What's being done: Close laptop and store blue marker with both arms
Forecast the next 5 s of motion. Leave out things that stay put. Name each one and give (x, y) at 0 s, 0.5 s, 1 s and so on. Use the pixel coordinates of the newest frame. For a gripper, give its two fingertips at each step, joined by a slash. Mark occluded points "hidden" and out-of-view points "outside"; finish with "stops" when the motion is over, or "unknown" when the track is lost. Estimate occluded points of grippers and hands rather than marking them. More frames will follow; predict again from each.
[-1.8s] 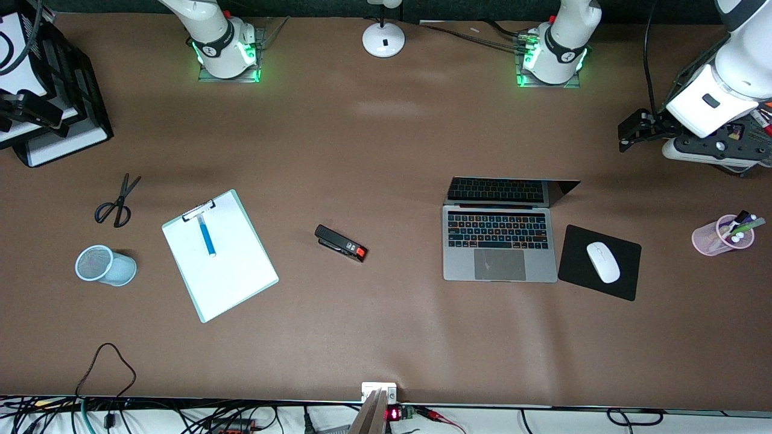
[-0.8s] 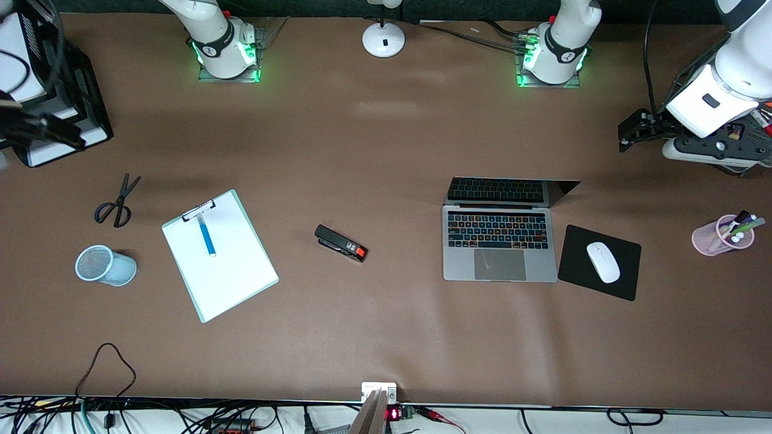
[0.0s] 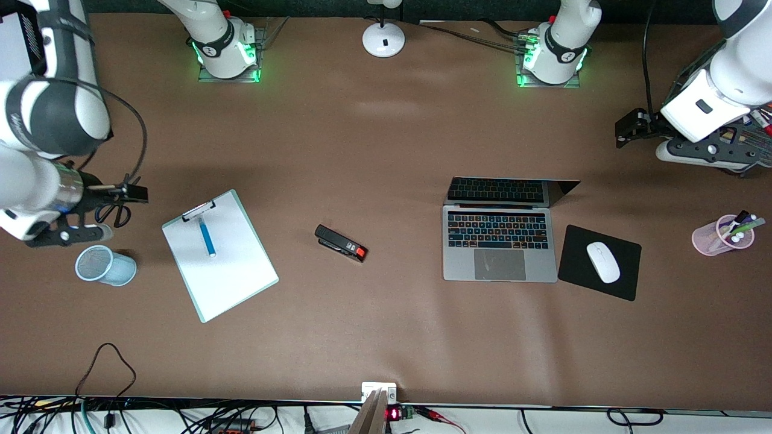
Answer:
robot's left gripper: (618, 145)/(666, 150) (620, 156)/(660, 161) (633, 152)/(637, 152) (618, 140)/(618, 140) (566, 132)/(566, 132) (520, 143)/(521, 143) (513, 162)/(513, 162) (514, 179)/(514, 179) (520, 193)/(521, 193) (514, 213)/(515, 214) (510, 231)/(511, 231)
robot's right gripper: (104, 204)/(145, 200) (136, 237)/(174, 230) (157, 249)/(192, 241) (170, 254)/(202, 242) (181, 253)/(208, 241) (189, 255)/(213, 244) (194, 257)/(217, 247) (195, 258)/(218, 248) (198, 257)/(216, 249) (204, 255)/(216, 250) (208, 254)/(213, 252)

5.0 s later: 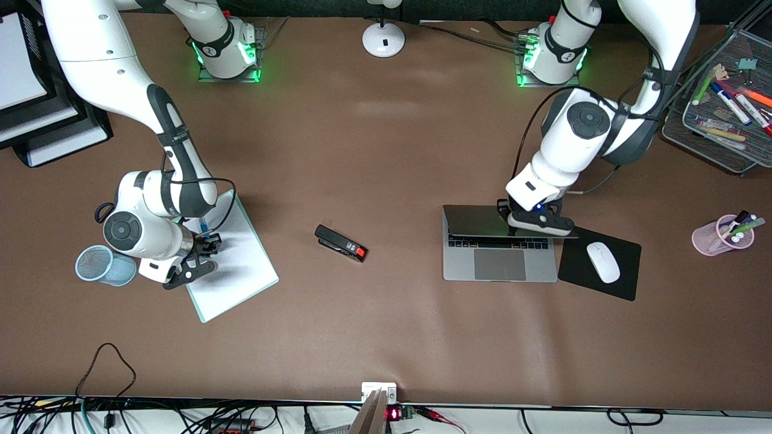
blue marker: (206, 235) (203, 237) (182, 241) (128, 245) (76, 247) (54, 236) (54, 240) (63, 250) (76, 255) (82, 256) (87, 258)
robot's left gripper: (510, 230)/(511, 230) (515, 253)/(516, 253) (512, 259)/(512, 259) (508, 262)/(509, 262) (505, 266)/(506, 266) (501, 272)/(501, 272) (498, 274)/(499, 274) (502, 277)/(502, 277) (519, 255)/(519, 255) (537, 219)/(561, 223) (562, 186)/(607, 192)
robot's right gripper: (208, 254)/(213, 252) (205, 259)/(211, 257) (185, 262)/(191, 259) (135, 261)/(141, 257) (78, 255)/(85, 249) (52, 235)/(57, 228) (53, 233)/(57, 226) (65, 249)/(69, 242) (80, 251)/(83, 245) (92, 250)/(95, 244) (94, 251)/(97, 245)

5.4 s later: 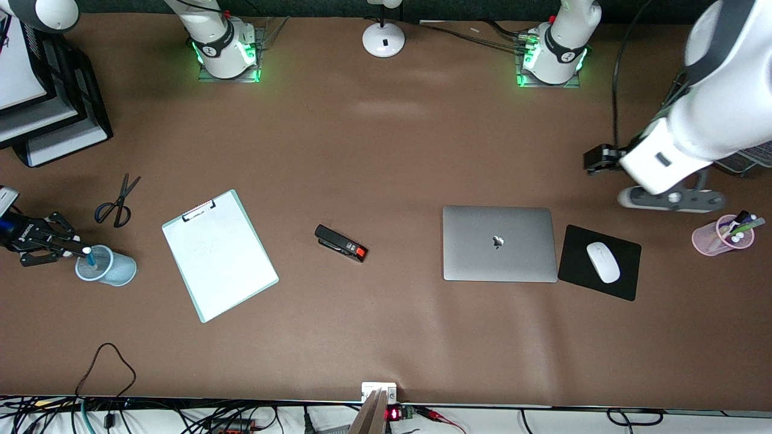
robot's left gripper: (587, 170)/(636, 174) (629, 174)/(677, 175) (622, 163)/(670, 164) (636, 166)/(685, 167) stops
robot's right gripper: (90, 255)/(93, 249) (93, 259)/(96, 253) (98, 260)/(101, 254) (102, 260)/(105, 254) (85, 270)/(99, 246) (48, 260)/(67, 223) (30, 246)/(48, 204) (57, 249)/(72, 201) (92, 251)/(112, 204) (108, 222)/(142, 189) (108, 195)/(148, 181)

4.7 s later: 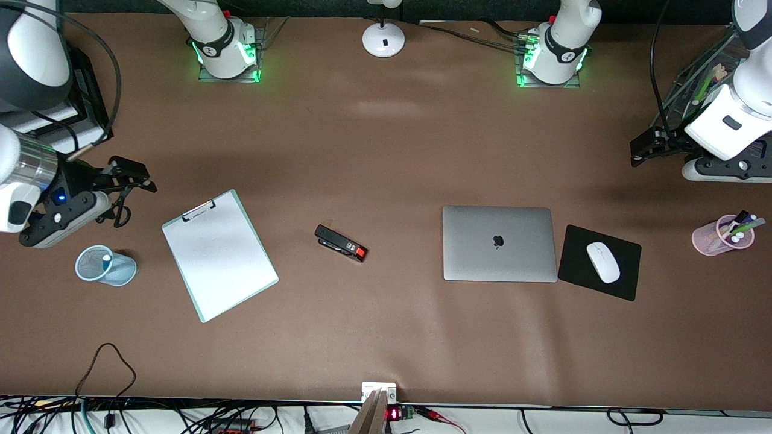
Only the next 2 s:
robot's right gripper: (114, 214)/(152, 189) (101, 176)/(143, 171) (18, 148)/(68, 152) (22, 144)/(71, 148) (22, 132)/(71, 134)

